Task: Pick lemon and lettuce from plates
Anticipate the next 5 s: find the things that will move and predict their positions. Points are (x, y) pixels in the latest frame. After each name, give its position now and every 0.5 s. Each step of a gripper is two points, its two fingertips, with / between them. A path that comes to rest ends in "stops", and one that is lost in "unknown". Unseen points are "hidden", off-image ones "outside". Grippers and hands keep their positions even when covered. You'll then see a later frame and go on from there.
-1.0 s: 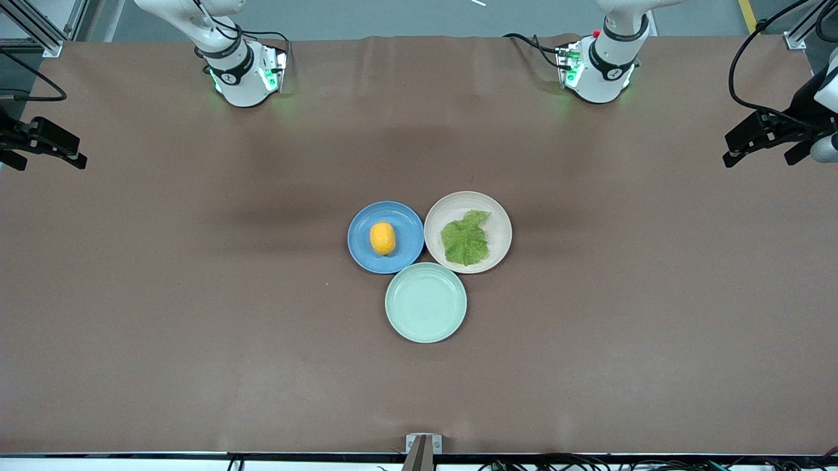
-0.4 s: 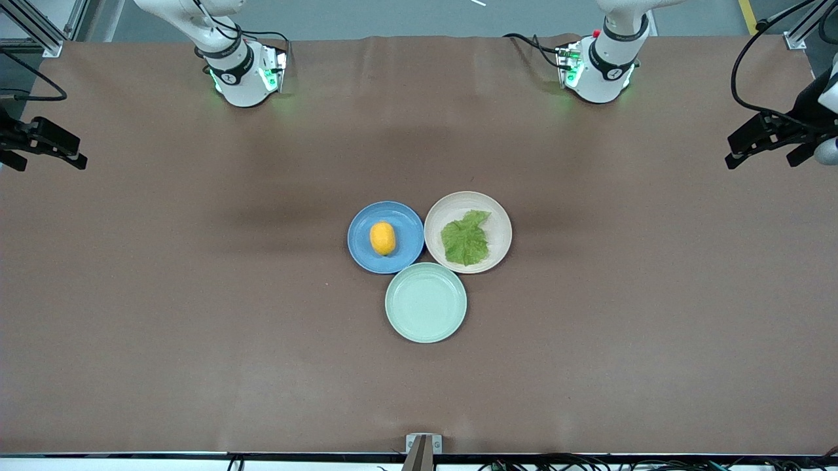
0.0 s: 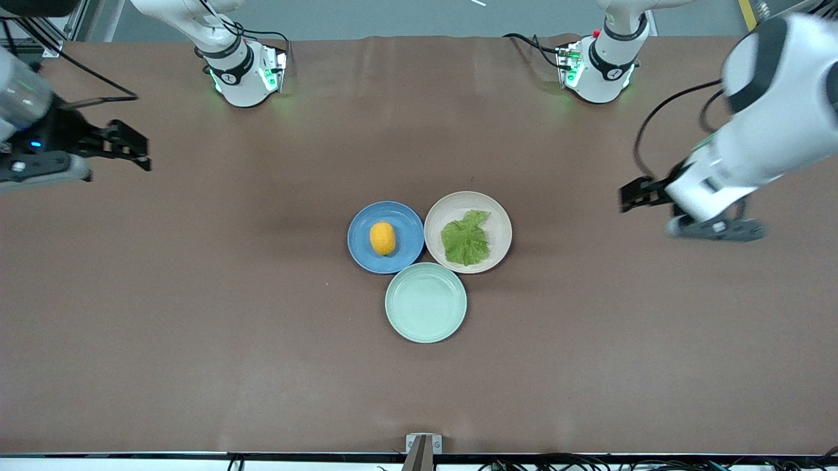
yellow lemon: (382, 238) (382, 238) (382, 238) (382, 238) (382, 238) (382, 238) (382, 238) (382, 238) (382, 238) (282, 240) (205, 254)
green lettuce leaf: (466, 238) (466, 238) (466, 238) (466, 238) (468, 237) (501, 238) (592, 248) (628, 259) (619, 264) stops
robot's left gripper: (622, 209)/(669, 212) (504, 242)/(543, 236) (464, 246)/(491, 235) (464, 243)/(485, 233) (473, 237)/(478, 235) (495, 236)/(497, 235) (598, 249)/(600, 248) (635, 261)/(636, 260) (629, 265)/(634, 261) (661, 271)/(686, 249) (680, 256)/(714, 231)
robot's right gripper: (96, 177)/(151, 166) (287, 186)/(333, 183) (343, 221)/(383, 222) (349, 238)/(387, 237) (359, 233)/(396, 228) (363, 237)/(398, 232) (360, 240)/(394, 236) (368, 239)/(393, 236) (369, 240)/(392, 237) (269, 239)/(296, 237) (187, 253)/(212, 254)

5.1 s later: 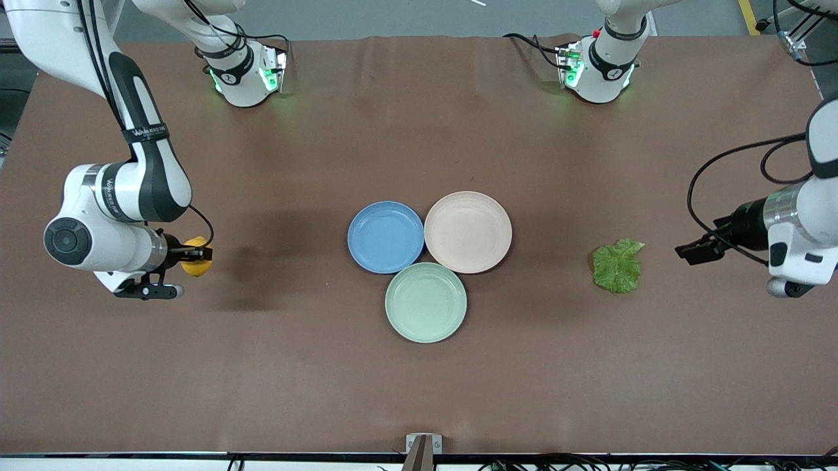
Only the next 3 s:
robot's left gripper: (680, 253)/(715, 227) (708, 229)/(754, 210) (737, 217)/(791, 203) (758, 202)/(814, 187) (747, 181)/(801, 168) (720, 152)/(772, 143) (709, 147)/(762, 139)
robot's right gripper: (183, 255)/(207, 256) (174, 263)/(196, 263) (175, 264)/(201, 265) (139, 246)/(177, 246) (87, 193)/(133, 194) (46, 152)/(98, 153) (6, 152)/(65, 153)

